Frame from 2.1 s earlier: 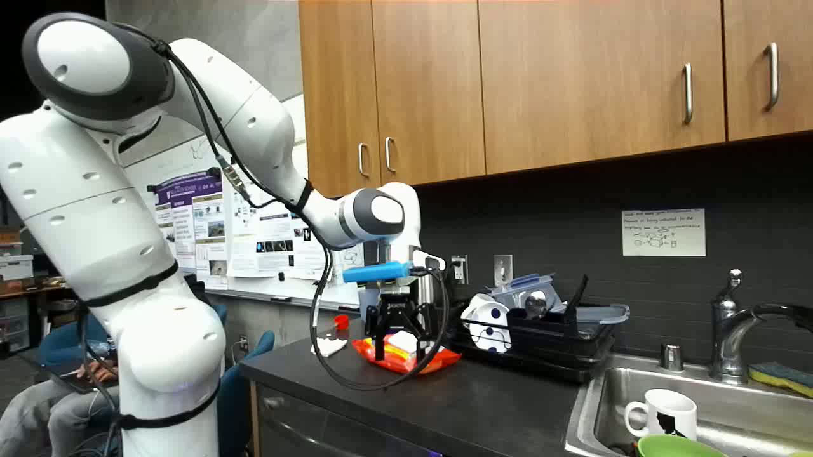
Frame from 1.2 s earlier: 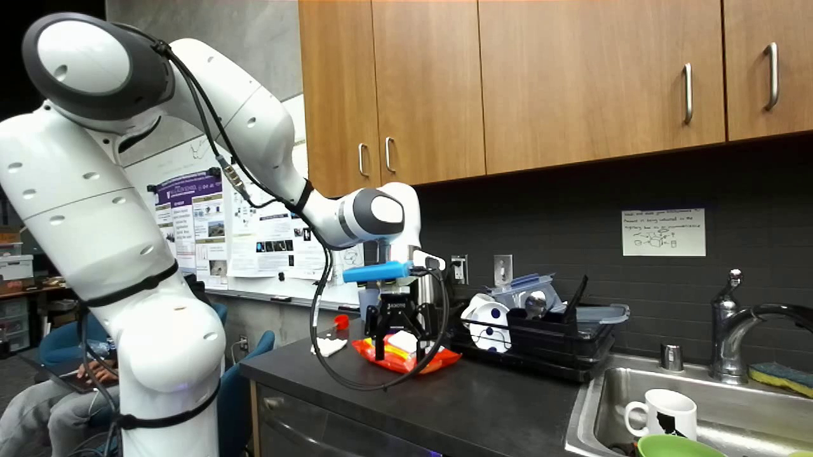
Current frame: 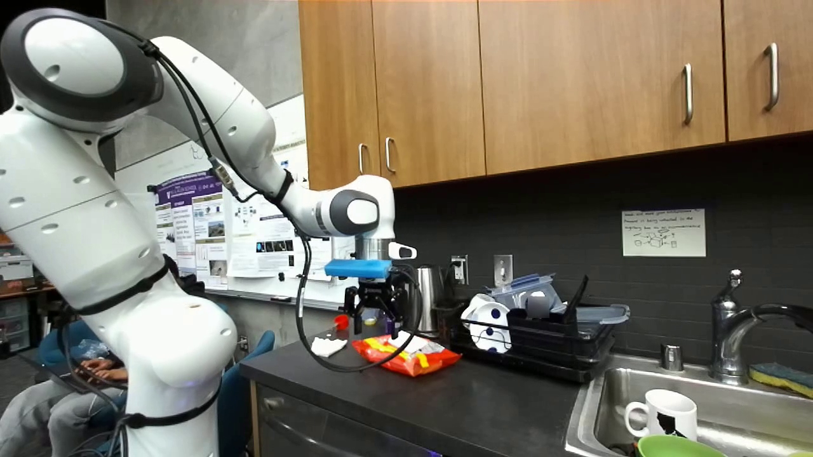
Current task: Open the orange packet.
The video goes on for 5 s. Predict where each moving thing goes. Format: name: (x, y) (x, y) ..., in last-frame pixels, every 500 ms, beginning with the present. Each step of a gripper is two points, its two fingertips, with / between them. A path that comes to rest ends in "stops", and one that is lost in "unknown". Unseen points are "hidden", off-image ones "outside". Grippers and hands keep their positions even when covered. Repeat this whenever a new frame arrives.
gripper: (394, 339)/(360, 335) (390, 336)/(358, 332) (396, 329)/(363, 329) (402, 316)/(370, 328) (405, 316)/(377, 334) (407, 326)/(378, 345) (407, 326)/(378, 345) (398, 317)/(372, 337) (394, 302)/(372, 326) (387, 296)/(368, 322) (382, 302)/(365, 329)

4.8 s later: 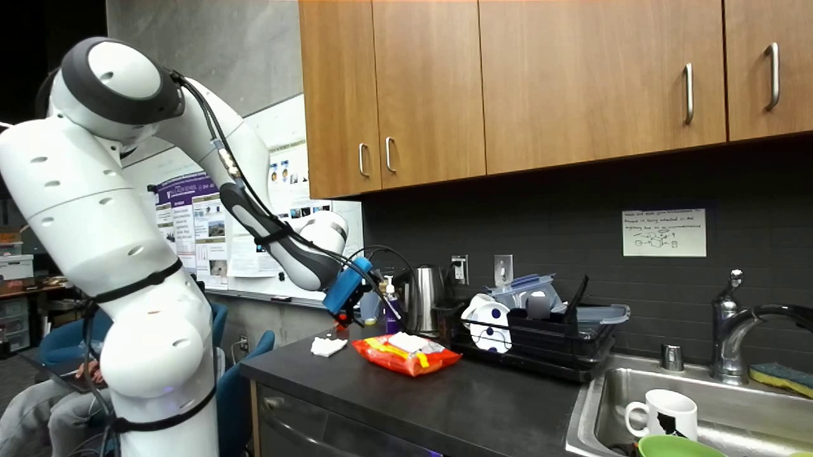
gripper: (383, 298)/(364, 324) (388, 318)/(372, 346) (398, 325)/(384, 352) (400, 321)/(386, 348) (404, 319)/(389, 346) (406, 313)/(392, 340) (410, 316)/(397, 343) (411, 321)/(400, 344) (409, 332)/(405, 339) stops

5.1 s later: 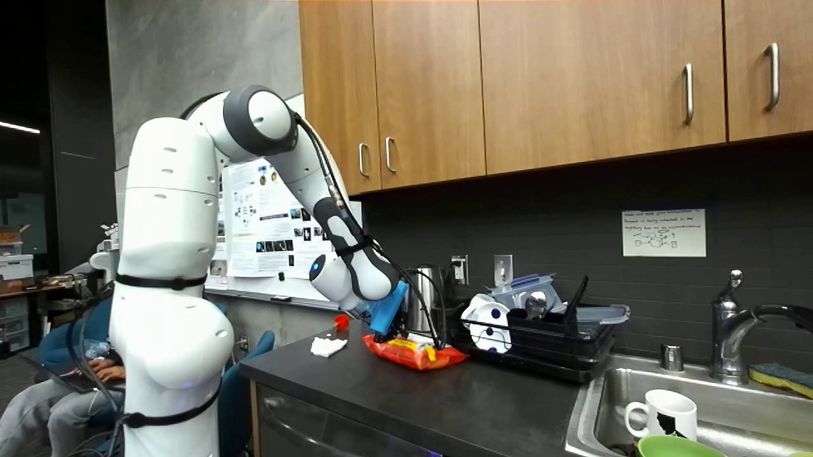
gripper: (406, 334)/(406, 335) (406, 329)/(405, 329) (405, 324)/(405, 324) (403, 325)/(403, 325) (403, 324)/(403, 325) (401, 320)/(401, 321) (399, 316)/(398, 316) (395, 307)/(395, 308) (392, 307)/(390, 311) (400, 312)/(391, 329) (401, 309)/(386, 334)

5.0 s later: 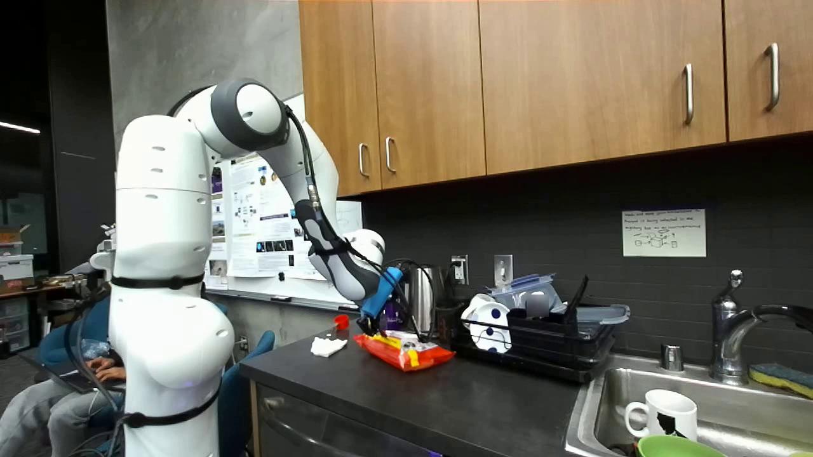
gripper: (401, 309)/(386, 334) (402, 308)/(387, 333) (404, 309)/(390, 334) (407, 306)/(393, 330) (409, 303)/(395, 327) (409, 299)/(398, 323) (414, 298)/(404, 322) (418, 298)/(409, 321) stops

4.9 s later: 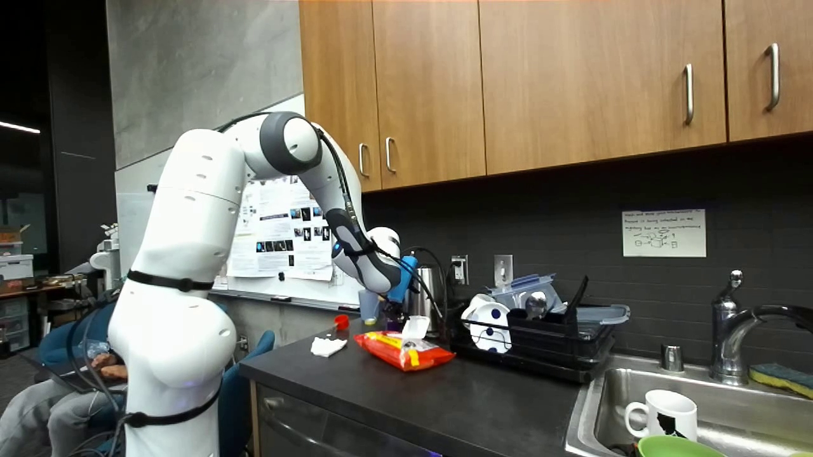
gripper: (417, 293)/(409, 317) (415, 289)/(407, 313) (413, 292)/(403, 317) (409, 306)/(396, 330) (398, 311)/(392, 321) (392, 312)/(392, 312) (396, 310)/(395, 310) (401, 314)/(401, 314) (408, 319)/(408, 319) (413, 325)/(413, 325) (414, 330)/(414, 330)

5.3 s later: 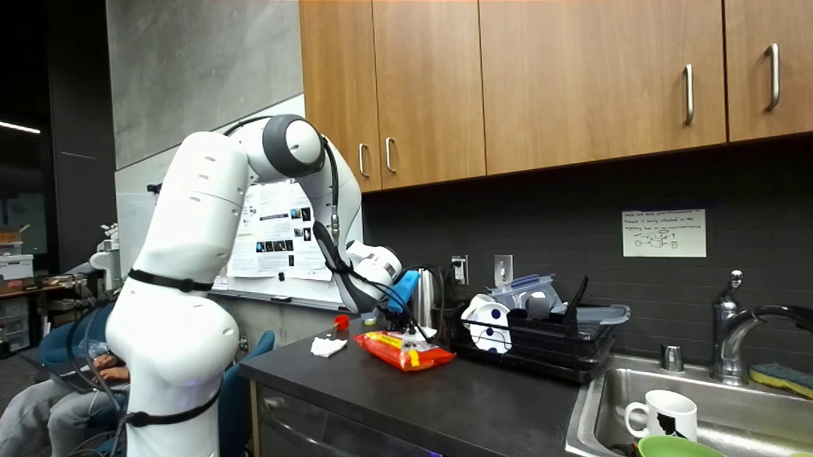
gripper: (414, 331)/(414, 331) (414, 329)/(414, 329) (411, 322)/(411, 322) (395, 324)/(390, 330) (382, 310)/(362, 325) (373, 298)/(343, 313) (371, 297)/(341, 312) (370, 303)/(338, 317) (358, 309)/(326, 319) (349, 313)/(321, 322) (350, 313)/(321, 322)

